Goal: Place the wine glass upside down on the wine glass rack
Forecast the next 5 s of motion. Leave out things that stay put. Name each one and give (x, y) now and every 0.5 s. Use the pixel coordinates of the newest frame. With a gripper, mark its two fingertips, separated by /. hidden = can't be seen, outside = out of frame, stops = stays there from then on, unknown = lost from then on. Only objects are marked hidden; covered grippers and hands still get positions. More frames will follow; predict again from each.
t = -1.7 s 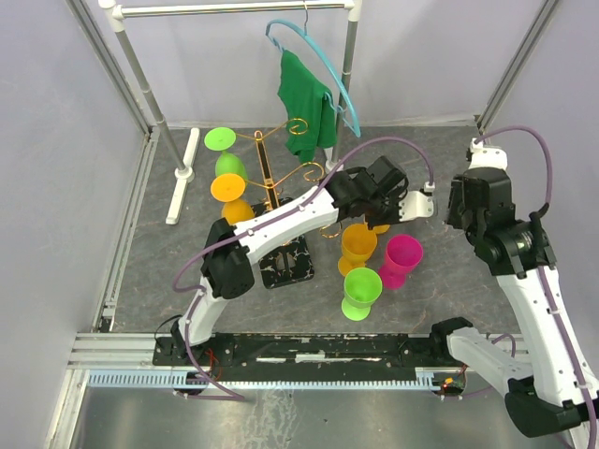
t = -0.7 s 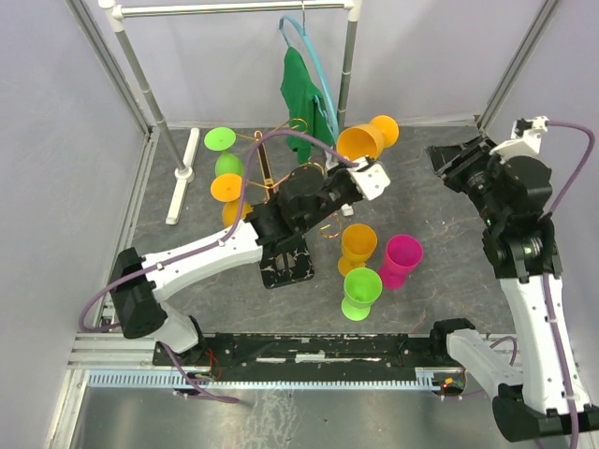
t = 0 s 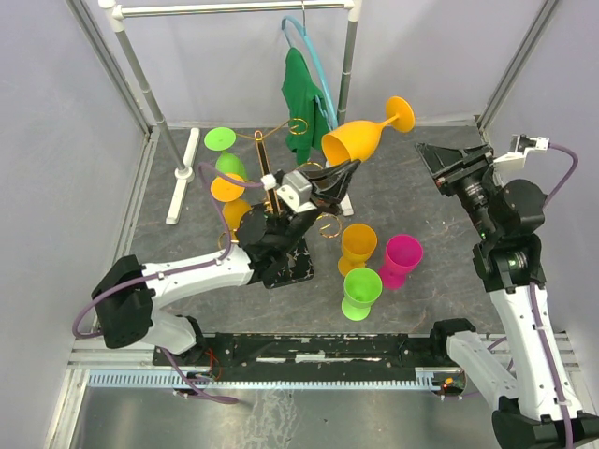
orange wine glass: (364, 134) (369, 138) (375, 142) (371, 140) (365, 137) (364, 137) (366, 137) (370, 146) (374, 153) (372, 153) (358, 173)
robot's left gripper: (359, 158)/(359, 158) (352, 157)/(352, 157) (360, 163)/(360, 163) (362, 165)/(362, 165) (360, 164)/(360, 164) (361, 164)/(361, 164) (363, 172)/(363, 172) (368, 185)/(373, 193) (363, 188)/(370, 201) (359, 191)/(367, 205) (337, 184)/(347, 198)
robot's right gripper: (419, 143)/(422, 149) (417, 132)/(417, 138) (410, 131)/(411, 137) (390, 132)/(391, 137) (381, 123)/(383, 127) (378, 118)/(380, 122) (381, 119)/(383, 121) (383, 124)/(384, 125) (388, 126)/(389, 126) (388, 128)/(389, 128) (383, 137)/(385, 137)

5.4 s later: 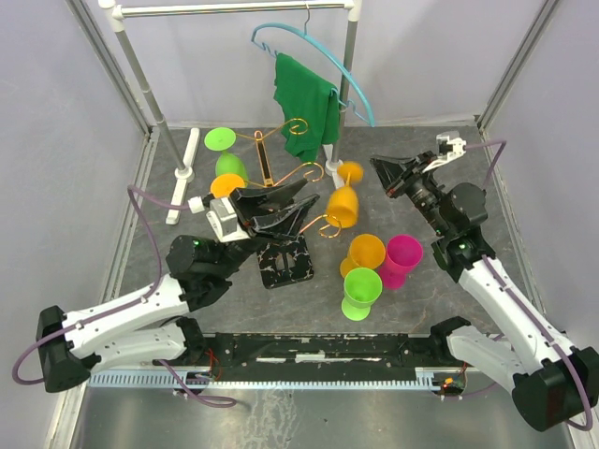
orange wine glass: (344, 198) (329, 179) (329, 189) (329, 200) (329, 199) (329, 199) (331, 197) (359, 170) (394, 156) (390, 159) (383, 165)
robot's left gripper: (307, 179)/(318, 194) (305, 179)/(317, 194) (322, 150)/(342, 167) (334, 130)/(358, 147) (327, 146)/(350, 164) (316, 153)/(339, 170) (313, 152)/(336, 170) (326, 162)/(349, 176) (335, 167)/(355, 172) (346, 165)/(365, 170) (363, 170)/(366, 171)
robot's right gripper: (371, 157)/(372, 157) (370, 159)/(371, 159) (383, 151)/(389, 151) (370, 166)/(381, 167) (356, 178)/(368, 179) (352, 184)/(364, 184) (360, 184)/(360, 184) (392, 155)/(392, 155) (443, 138)/(443, 138) (439, 143)/(439, 143) (431, 149)/(431, 149)

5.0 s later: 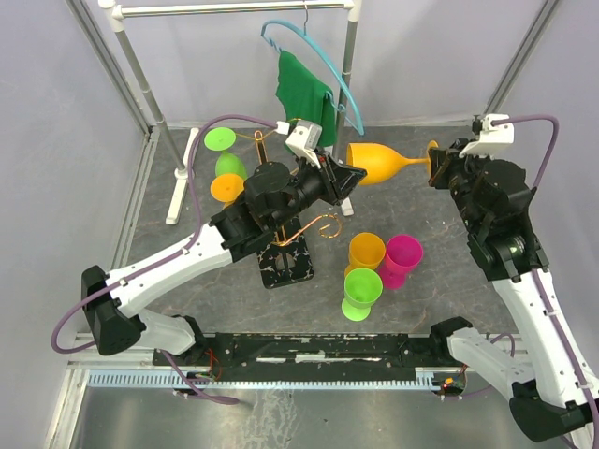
orange wine glass: (384, 163) (376, 183) (362, 178) (362, 177) (370, 181) (371, 179) (376, 183) (381, 184) (382, 186) (389, 178) (369, 186)
robot's left gripper: (361, 169)/(365, 171) (365, 175)/(365, 175) (356, 177)/(356, 177) (353, 189)/(353, 189) (363, 201)/(363, 201) (362, 200)/(362, 200) (370, 206)/(370, 206) (381, 216)/(381, 216) (366, 209)/(379, 233) (344, 200)/(362, 223) (293, 152)/(317, 173)
robot's right gripper: (432, 148)/(432, 148) (430, 154)/(449, 156) (419, 166)/(439, 170) (394, 177)/(400, 188) (407, 170)/(402, 186) (401, 171)/(397, 188) (392, 164)/(389, 178) (393, 165)/(393, 166) (398, 164)/(398, 165) (402, 151)/(404, 151) (364, 166)/(366, 166)

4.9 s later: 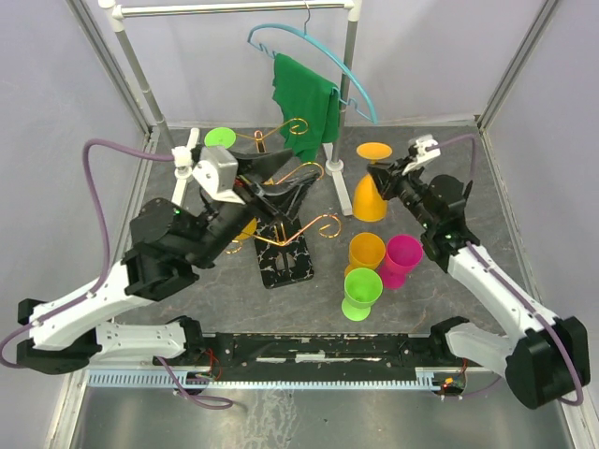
orange wine glass: (372, 187) (348, 178) (329, 161) (321, 155) (323, 162) (315, 168) (308, 177) (315, 180) (321, 178) (314, 177) (304, 175)
gold wine glass rack with black base: (279, 211) (279, 211) (279, 211) (279, 211) (279, 211) (277, 211) (270, 216) stops
robot's left gripper: (297, 152)/(321, 173) (290, 161)/(316, 181) (277, 164)/(303, 184) (274, 166)/(300, 186) (276, 168)/(303, 189) (275, 167)/(301, 188) (271, 168)/(297, 189) (271, 169)/(298, 190) (279, 170)/(306, 191) (280, 170)/(307, 190) (275, 168)/(303, 188)
robot's right gripper: (369, 165)/(371, 164) (339, 161)/(340, 160) (322, 145)/(323, 143) (310, 143)/(311, 141) (313, 149)/(314, 148) (305, 155)/(307, 154) (299, 165)/(301, 164) (305, 169)/(307, 168) (318, 162)/(320, 160) (305, 164)/(306, 163) (294, 163)/(296, 162)

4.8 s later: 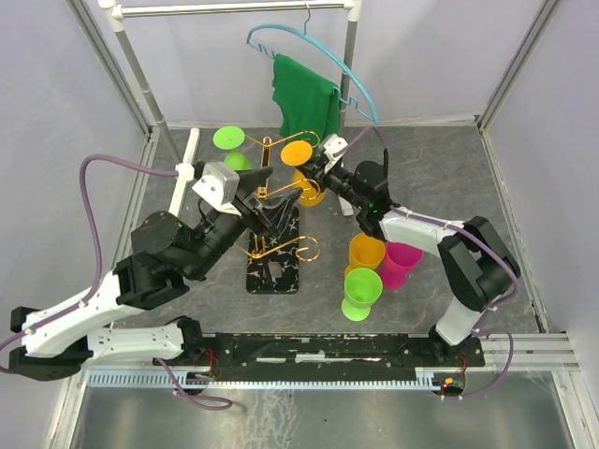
orange wine glass: (305, 176) (302, 171) (299, 166) (299, 160) (307, 157) (319, 160) (323, 169) (322, 169) (320, 162) stops
robot's left gripper: (275, 168)/(303, 188) (275, 169)/(303, 188) (273, 169)/(301, 188) (271, 168)/(300, 187) (278, 169)/(307, 189) (283, 169)/(313, 190) (282, 167)/(312, 188) (282, 167)/(313, 188) (285, 164)/(320, 186) (317, 180)/(352, 206) (352, 205)/(379, 234)
robot's right gripper: (296, 164)/(298, 162) (294, 157)/(295, 156) (293, 156)/(295, 155) (292, 149)/(294, 147) (307, 139)/(309, 139) (312, 145)/(314, 144) (309, 152)/(312, 150) (325, 166)/(335, 158) (362, 172)/(379, 165) (399, 212)/(429, 206) (436, 221)/(471, 220)

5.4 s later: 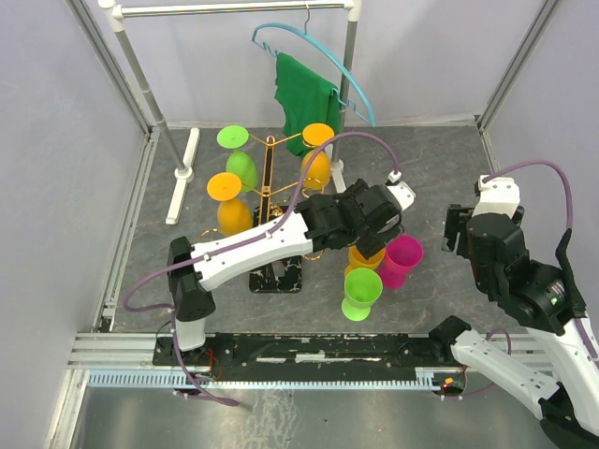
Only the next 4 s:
orange wine glass: (365, 256) (365, 256) (365, 256) (367, 243) (362, 199) (348, 179) (338, 162) (328, 160) (326, 163)
robot's left gripper: (346, 212)/(370, 240) (348, 223)/(366, 246) (350, 239)/(357, 248) (358, 233)/(358, 233) (350, 185)/(350, 185) (316, 170)/(316, 170) (312, 162)/(312, 162) (300, 165)/(300, 165) (296, 170)/(296, 170)
robot's right gripper: (450, 224)/(486, 225) (455, 227)/(490, 228) (456, 227)/(489, 228) (449, 224)/(476, 224) (419, 217)/(451, 218) (389, 197)/(413, 200) (357, 180)/(367, 183) (354, 158)/(354, 165) (344, 143)/(339, 150)

